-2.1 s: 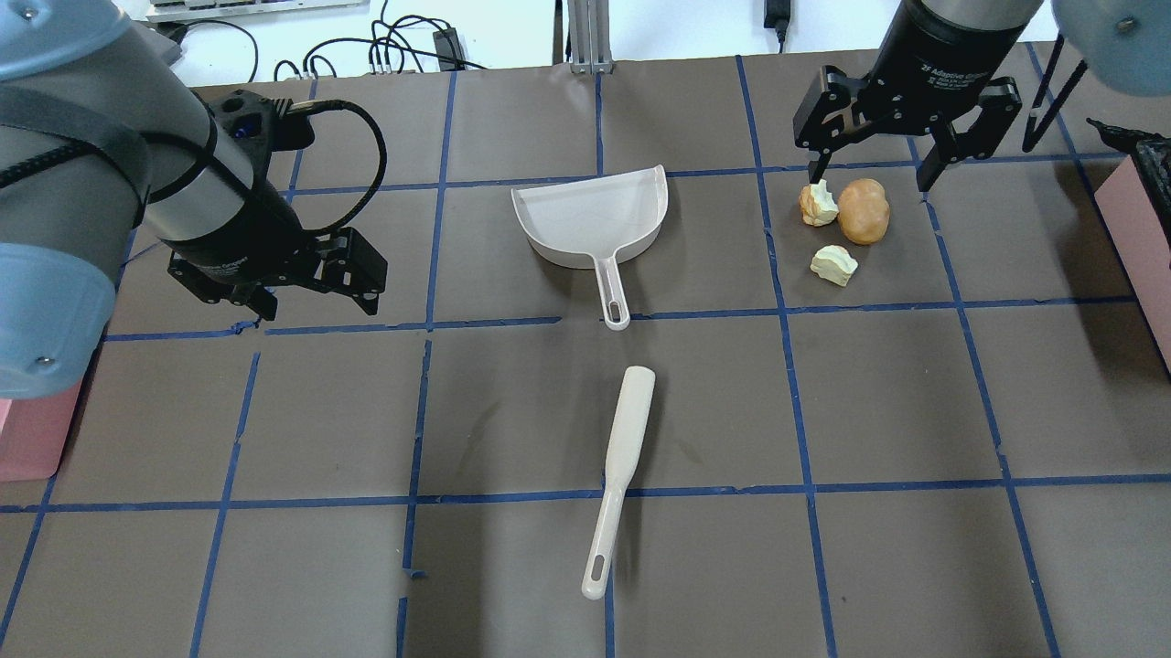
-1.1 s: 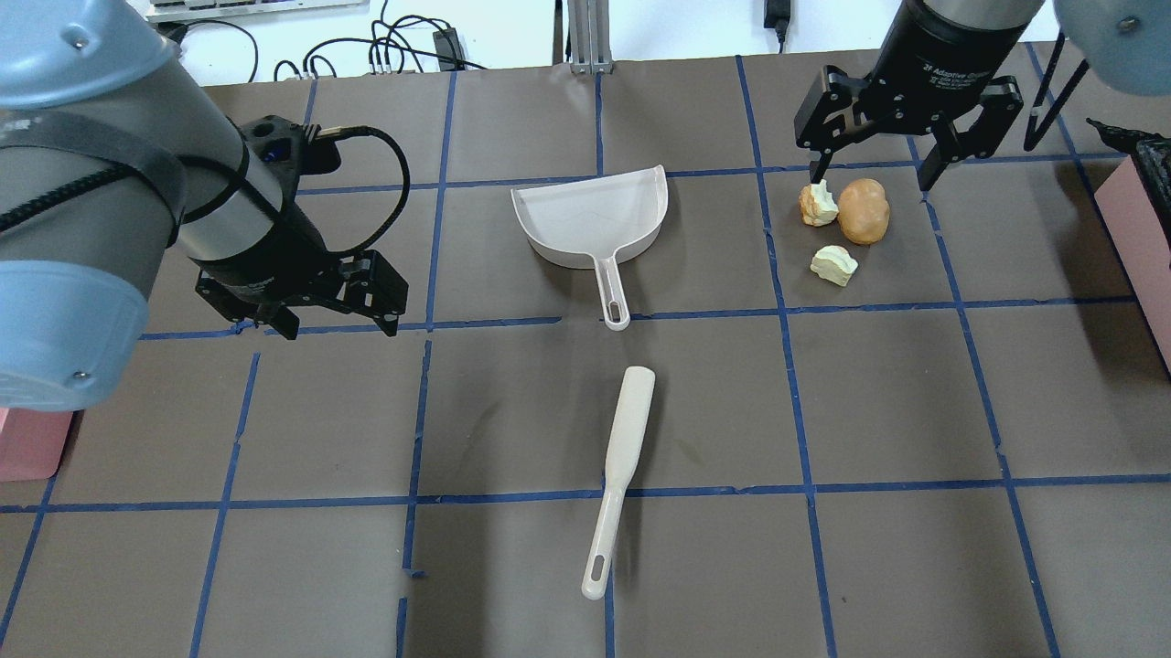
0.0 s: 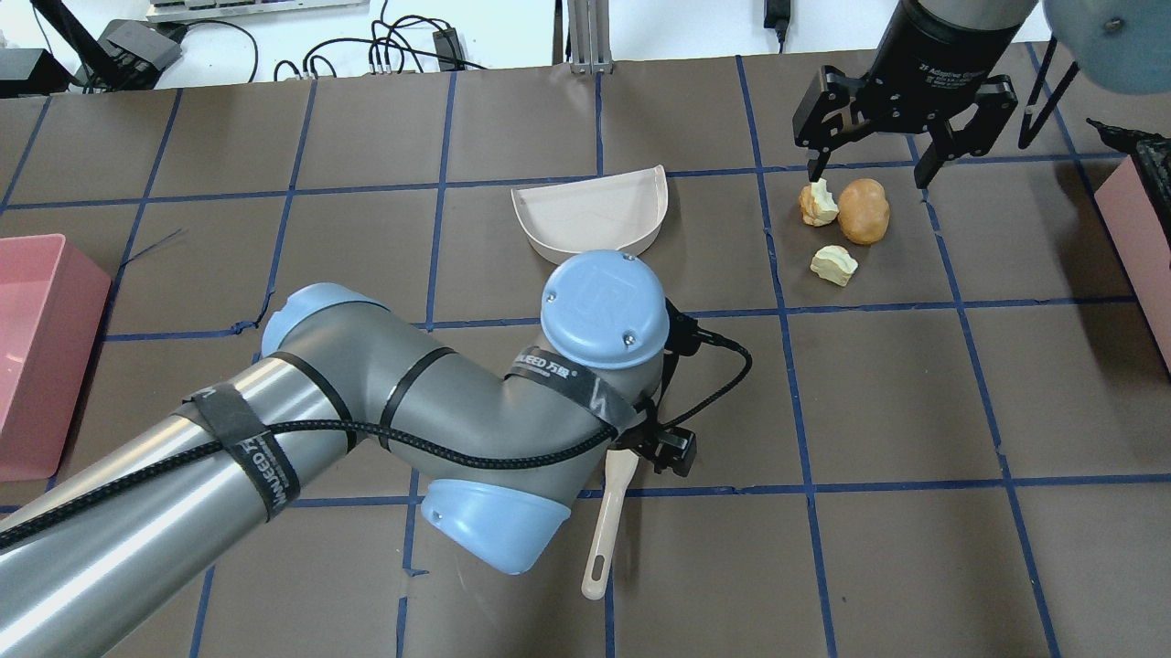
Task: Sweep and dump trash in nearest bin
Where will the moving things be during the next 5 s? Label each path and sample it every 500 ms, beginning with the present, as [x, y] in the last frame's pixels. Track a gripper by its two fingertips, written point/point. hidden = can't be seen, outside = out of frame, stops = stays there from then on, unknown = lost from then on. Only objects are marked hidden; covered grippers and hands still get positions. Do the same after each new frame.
robot's left gripper: [581, 427]/[654, 461] [596, 440]/[663, 479] [586, 461]/[650, 500] [582, 469]/[647, 508] [572, 489]/[637, 529] [571, 510]/[638, 549] [576, 517]/[639, 554] [583, 523]/[630, 550] [597, 530]/[612, 539] [595, 526]/[610, 534] [573, 536]/[590, 545]

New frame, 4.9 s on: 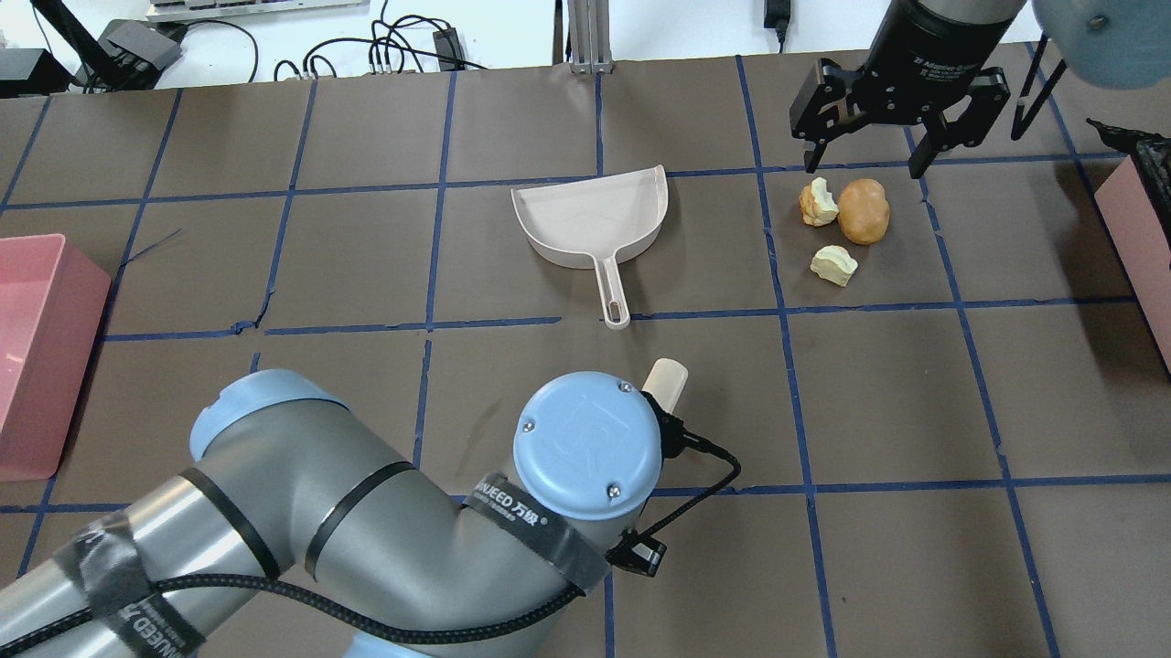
white hand brush: [611, 483] [554, 430] [441, 301] [409, 284] [376, 266] [371, 266] [371, 267] [371, 267] [382, 263] [440, 243] [523, 224]
white dustpan: [593, 227] [593, 227] [593, 227] [593, 227] [593, 227] [593, 227] [597, 218] [603, 205] [631, 188] [767, 154] [899, 133]
robot's left gripper: [579, 535]/[596, 544] [530, 498]/[548, 504] [409, 365]/[427, 367] [345, 329]/[363, 330] [338, 330]/[356, 332] [338, 335]/[356, 337] [340, 338]/[358, 340] [341, 338]/[358, 341] [340, 332]/[357, 335] [364, 320]/[381, 321] [505, 287]/[523, 287]
robot's right gripper: [810, 169]/[907, 175] [711, 184]/[793, 181] [614, 234]/[683, 226] [585, 280]/[648, 268] [589, 295]/[653, 285] [591, 301]/[646, 294] [597, 298]/[630, 294] [605, 292]/[628, 289] [650, 242]/[673, 239] [813, 184]/[837, 177] [1009, 166]/[1026, 153]

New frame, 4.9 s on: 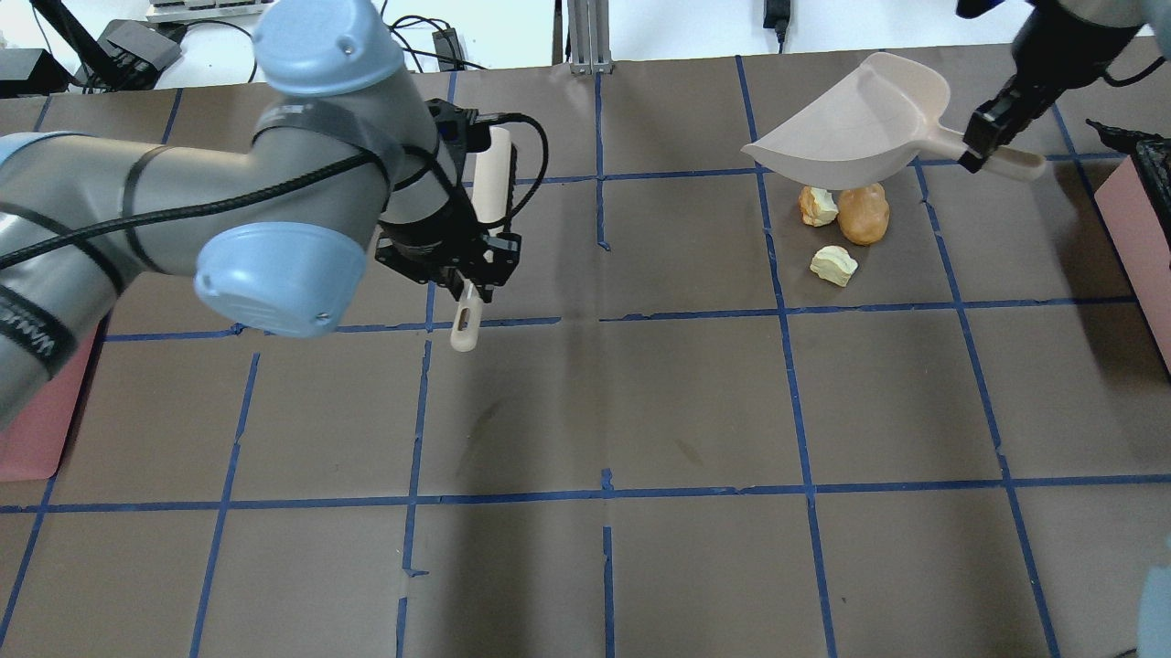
white hand brush: [485, 227] [654, 214] [778, 207] [793, 219] [808, 232] [811, 234] [818, 224] [802, 219] [790, 220] [816, 241] [842, 263]
white dustpan: [873, 128] [979, 157] [1011, 209] [996, 219] [980, 230] [972, 239] [968, 239] [965, 239] [962, 240] stops
brown potato: [864, 210] [864, 210] [864, 210] [864, 210] [864, 210] [864, 210] [864, 210] [864, 210] [867, 211] [889, 216] [911, 221]
robot's left gripper: [467, 294]/[484, 295] [646, 270]/[662, 269] [754, 258]/[769, 257] [791, 279]/[805, 279] [789, 284]/[804, 285] [789, 286]/[803, 287] [800, 276]/[815, 277] [781, 274]/[795, 275] [762, 266]/[777, 267] [767, 282]/[781, 284] [806, 310]/[821, 312]
robot's right gripper: [967, 168]/[985, 155] [1119, 181]/[1128, 165] [1161, 201]/[1158, 182] [1137, 202]/[1128, 182] [1110, 209]/[1101, 191] [1095, 219]/[1086, 201] [1091, 221]/[1083, 203] [1088, 221]/[1079, 203] [1088, 223]/[1079, 205] [1084, 223]/[1075, 205] [1078, 228]/[1070, 210]

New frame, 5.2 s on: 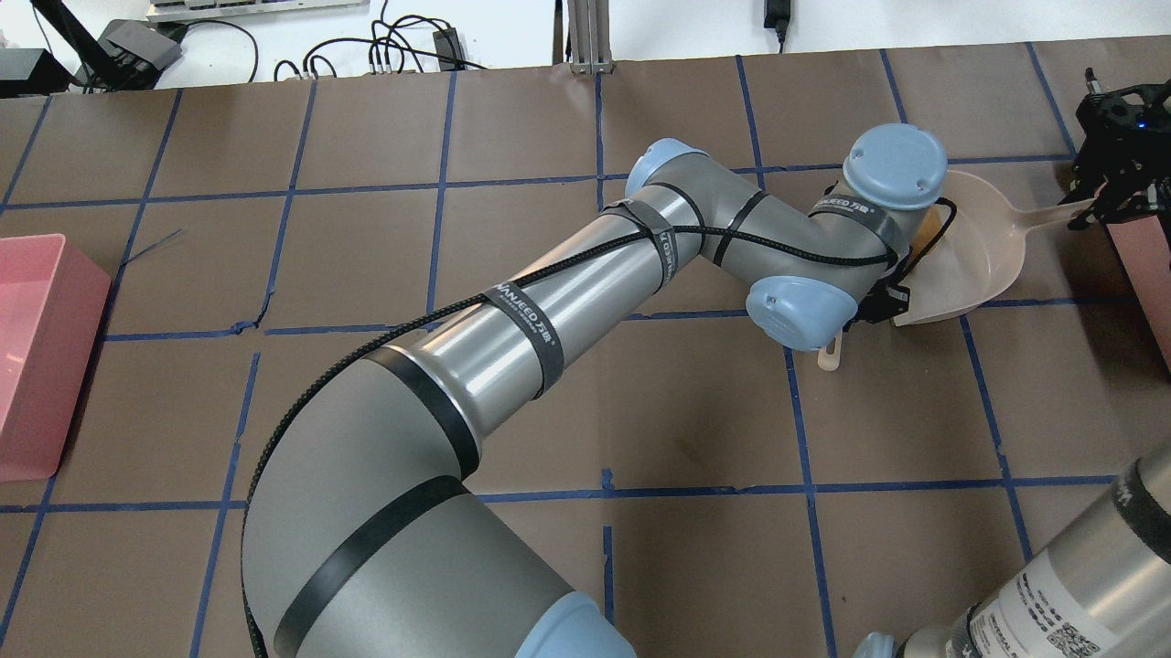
white hand brush: [851, 271] [900, 267] hidden [890, 236] [802, 182] [700, 181] [631, 297] [600, 395] [612, 446] [623, 468] [620, 477]
white dustpan: [951, 241] [943, 241] [941, 241] [952, 232] [1014, 195] [1089, 154] hidden hidden hidden hidden hidden
brown potato: [919, 223] hidden [931, 214] hidden [1012, 181] [1107, 154] hidden hidden hidden hidden hidden
bread piece with golden crust: hidden hidden [889, 232] hidden [955, 186] [1037, 143] hidden hidden hidden hidden hidden
pale yellow chunk: hidden hidden hidden hidden [982, 245] [1052, 208] hidden hidden hidden hidden hidden
robot's left gripper: [821, 319]/[836, 322] [870, 318]/[886, 321] [908, 327]/[924, 332] [865, 288]/[882, 292] [771, 228]/[786, 231] [662, 232]/[678, 234] [605, 361]/[622, 362] [592, 457]/[609, 456] [605, 500]/[623, 498] [622, 523]/[640, 522] [615, 529]/[633, 530]
robot's right gripper: [1077, 228]/[1069, 210] [1070, 228]/[1061, 210] [1066, 229]/[1057, 211] [1075, 224]/[1067, 206] [1131, 203]/[1126, 184] outside outside outside outside outside outside

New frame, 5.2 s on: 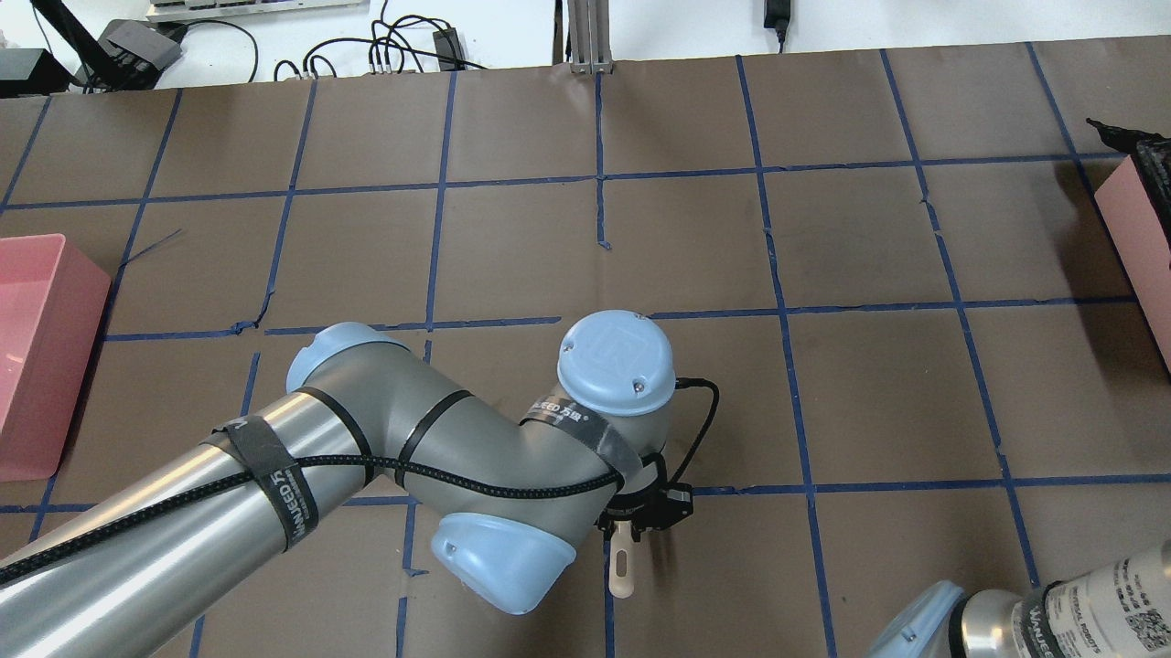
white dustpan: hidden hidden hidden hidden [1135, 77] [1034, 82] [934, 88] [842, 104] [756, 116] [705, 130] [644, 168]
robot's left gripper: [613, 531]/[630, 532] [609, 530]/[627, 530] [603, 529]/[620, 529] [595, 528]/[612, 528] [591, 533]/[608, 533] [589, 536]/[606, 536] [590, 535]/[607, 535] [589, 534]/[609, 534] [570, 527]/[628, 528] [559, 505]/[639, 504] [519, 459]/[601, 458]
robot's right gripper: outside outside outside outside outside outside [1037, 150]/[1056, 135] [913, 163]/[936, 155] [789, 166]/[813, 163] [726, 180]/[750, 179] [661, 216]/[685, 214]

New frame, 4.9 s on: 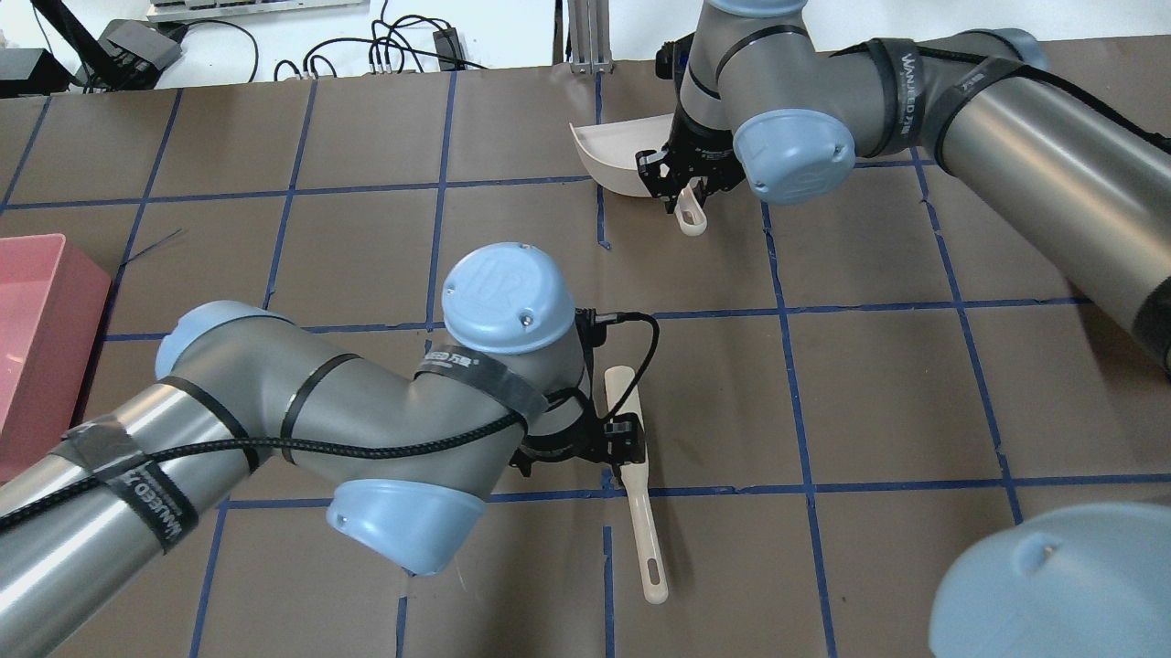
white hand brush: [635, 477] [635, 477] [635, 477] [635, 477] [635, 477] [635, 477] [635, 477] [642, 475] [651, 472] [664, 470] [686, 470]
white dustpan: [655, 159] [618, 196] [605, 215] [602, 221] stops
robot's left gripper: [534, 471]/[616, 470] [465, 412]/[548, 409] [395, 363]/[479, 362] [379, 355]/[462, 355] [375, 356]/[459, 356] [358, 343]/[444, 345] [345, 318]/[436, 320] [338, 308]/[430, 309] [313, 301]/[406, 298] [299, 299]/[393, 294] [299, 299]/[393, 294]
robot's right gripper: [674, 207]/[697, 206] [627, 247]/[650, 245] [606, 265]/[630, 264] [602, 271]/[626, 270] [602, 279]/[626, 277] [590, 275]/[646, 271] [602, 251]/[673, 246] [679, 212]/[766, 210] [782, 179]/[882, 180] [806, 183]/[910, 185] [807, 185]/[912, 187]

